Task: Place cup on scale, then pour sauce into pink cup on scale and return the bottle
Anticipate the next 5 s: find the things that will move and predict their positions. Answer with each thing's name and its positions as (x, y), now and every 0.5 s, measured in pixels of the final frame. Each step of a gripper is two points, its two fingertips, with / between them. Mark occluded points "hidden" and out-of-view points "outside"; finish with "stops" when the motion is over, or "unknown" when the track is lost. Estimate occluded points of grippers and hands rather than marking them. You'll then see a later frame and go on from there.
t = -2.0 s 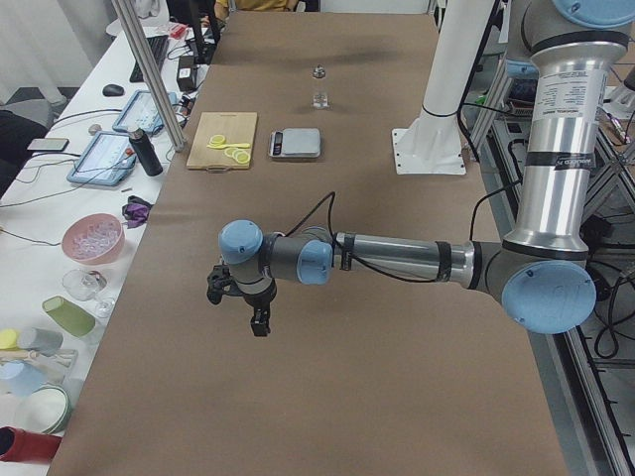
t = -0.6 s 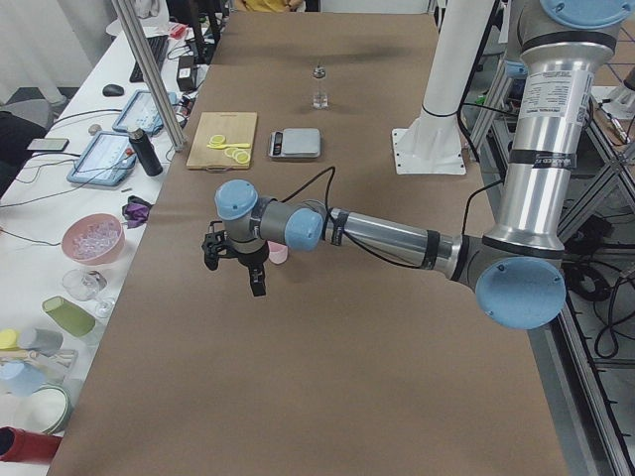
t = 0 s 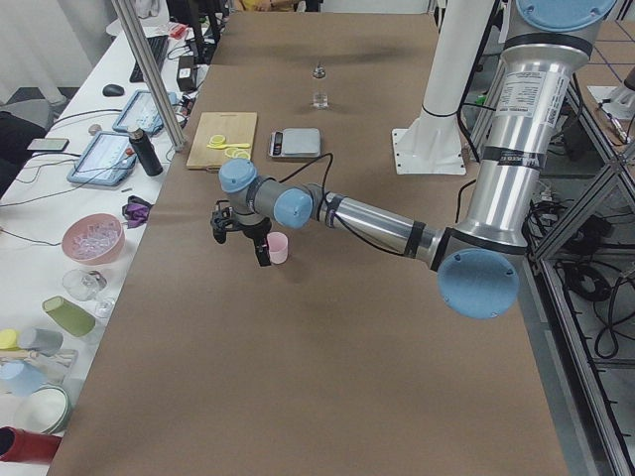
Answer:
pink plastic cup: (278, 248) (278, 248) (278, 248) (278, 248) (277, 248) (276, 249) (276, 249) (276, 249) (278, 247) (273, 227) (266, 203)
robot's left gripper: (268, 265)/(264, 240) (269, 254)/(266, 230) (270, 257)/(267, 233) (270, 260)/(267, 237) (273, 261)/(270, 238) (277, 264)/(274, 242) (278, 260)/(276, 246) (280, 259)/(278, 246) (280, 256)/(280, 250) (278, 245)/(278, 245) (270, 212)/(270, 211)
robot's right gripper: (321, 3)/outside (319, 0)/outside outside (322, 4)/outside (320, 16)/(320, 9) (320, 22)/(319, 15) (321, 33)/(318, 26) (324, 43)/(319, 37) (327, 57)/(320, 50) (328, 67)/(320, 60) (327, 70)/(317, 64)

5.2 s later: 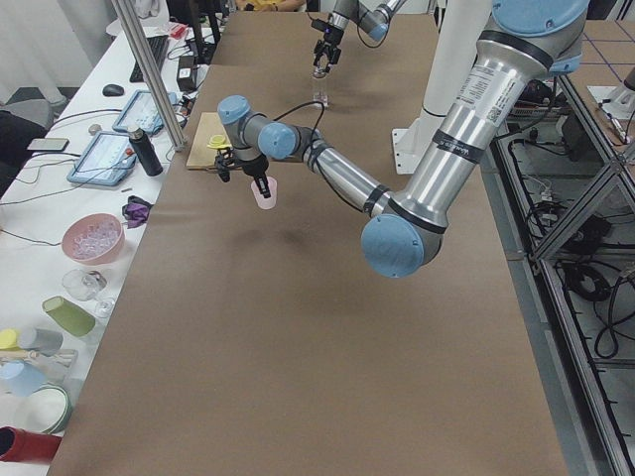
pink plastic cup: (264, 193) (269, 170) (275, 147) (278, 136) (281, 129) (287, 126) (292, 124) (296, 123) stops
robot's left gripper: (268, 198)/(268, 197) (274, 169)/(274, 169) (281, 149)/(280, 148) (286, 138)/(285, 137) (286, 130)/(286, 130) (292, 127)/(292, 127) (298, 124)/(298, 124) (303, 125)/(303, 125) (305, 127)/(303, 123) (306, 126)/(297, 112) (306, 127)/(299, 111)
robot's right gripper: (325, 73)/(315, 66) (326, 76)/(315, 70) (329, 80)/(318, 74) (329, 84)/(318, 77) (326, 82)/(314, 75) (328, 86)/(315, 79) (328, 89)/(315, 82) (327, 90)/(314, 83) (323, 89)/(312, 82) (319, 86)/(310, 80) (309, 84)/(300, 78)

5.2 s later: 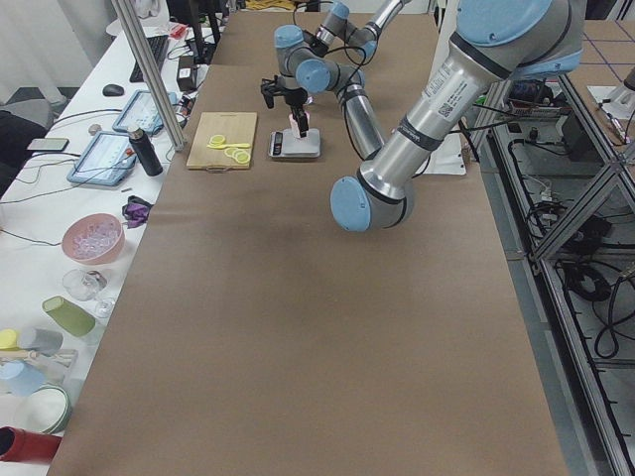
clear glass sauce bottle: (305, 85) (301, 82) (298, 78) (296, 76) (296, 76) (295, 78) (294, 80) (298, 83) (303, 86) stops
robot's left gripper: (303, 137)/(296, 120) (274, 170)/(271, 151) (247, 224)/(248, 202) (242, 283)/(247, 254) (265, 325)/(270, 293) (283, 344)/(288, 310) (289, 343)/(293, 309) (293, 345)/(296, 310) stops
robot's right gripper: (303, 86)/(294, 79) (297, 85)/(289, 77) (296, 83)/(287, 73) (296, 83)/(286, 72) (297, 87)/(286, 76) (295, 91)/(283, 81) (294, 93)/(281, 83) (297, 91)/(286, 81) (305, 96)/(293, 87) (310, 99)/(298, 90) (310, 99)/(298, 91)

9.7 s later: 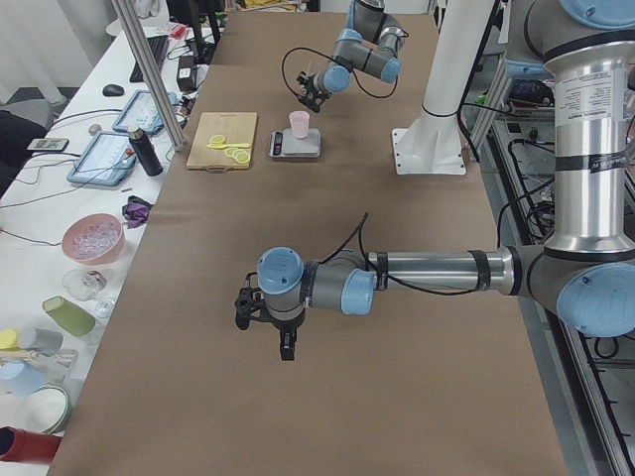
clear glass sauce bottle: (311, 86) (308, 78) (304, 71) (300, 65) (296, 58) (297, 54) (299, 51) (300, 53) (302, 54) (306, 56) (309, 57)
robot's left gripper: (290, 352)/(292, 317) (289, 347)/(292, 312) (288, 345)/(291, 310) (289, 345)/(292, 310) (286, 343)/(290, 308) (283, 340)/(287, 306) stops
robot's right gripper: (313, 92)/(301, 83) (311, 87)/(300, 78) (305, 80)/(294, 68) (301, 70)/(291, 57) (296, 64)/(286, 53) (299, 58)/(289, 49) (301, 56)/(290, 48) (301, 52)/(291, 46) (305, 54)/(295, 49) (309, 54)/(299, 50) (312, 55)/(302, 51)

